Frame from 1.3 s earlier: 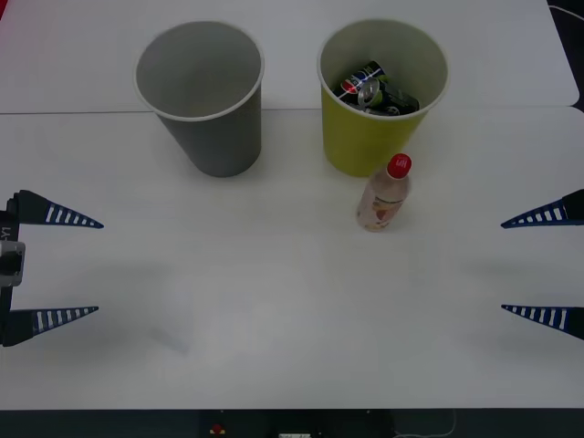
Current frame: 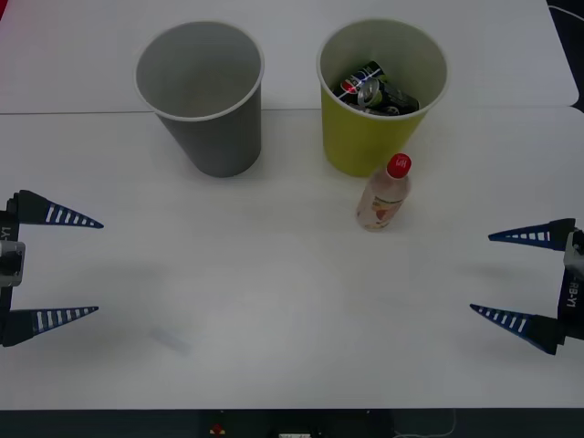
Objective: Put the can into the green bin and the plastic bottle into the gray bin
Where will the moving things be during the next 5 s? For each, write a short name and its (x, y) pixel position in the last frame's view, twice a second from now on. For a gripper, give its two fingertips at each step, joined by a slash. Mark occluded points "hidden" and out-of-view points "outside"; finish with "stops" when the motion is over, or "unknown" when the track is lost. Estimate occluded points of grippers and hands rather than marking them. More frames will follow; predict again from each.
plastic bottle with red cap: (383, 195) (383, 195) (383, 195) (383, 195) (383, 195) (383, 195) (381, 197) (374, 198) (385, 210) (410, 214) (426, 211)
robot's right gripper: (478, 305)/(493, 241) (442, 294)/(471, 244) (417, 273)/(455, 233) (390, 252)/(429, 218) (366, 230)/(405, 201) (347, 214)/(386, 186) (347, 206)/(374, 186) (354, 202)/(363, 195) (365, 220)/(372, 210) (396, 239)/(400, 225) (403, 229)/(407, 215)

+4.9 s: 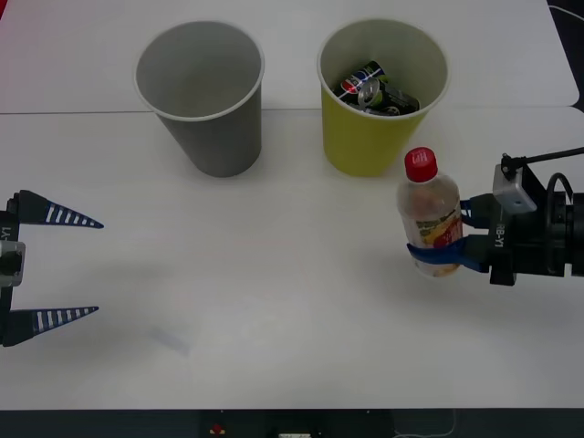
plastic bottle with red cap: (432, 217) (384, 170) (320, 103) (268, 57) (219, 16) (193, 16) (193, 51) (219, 110) (207, 109) (210, 109) (212, 109)
robot's right gripper: (407, 233)/(411, 219) (360, 192)/(367, 180) (301, 129)/(311, 118) (247, 55)/(258, 47) (201, 23)/(213, 16) (175, 17)/(188, 10) (156, 20)/outside (166, 27)/outside (220, 63)/(263, 19) (295, 143)/(326, 83) (387, 224)/(399, 149)

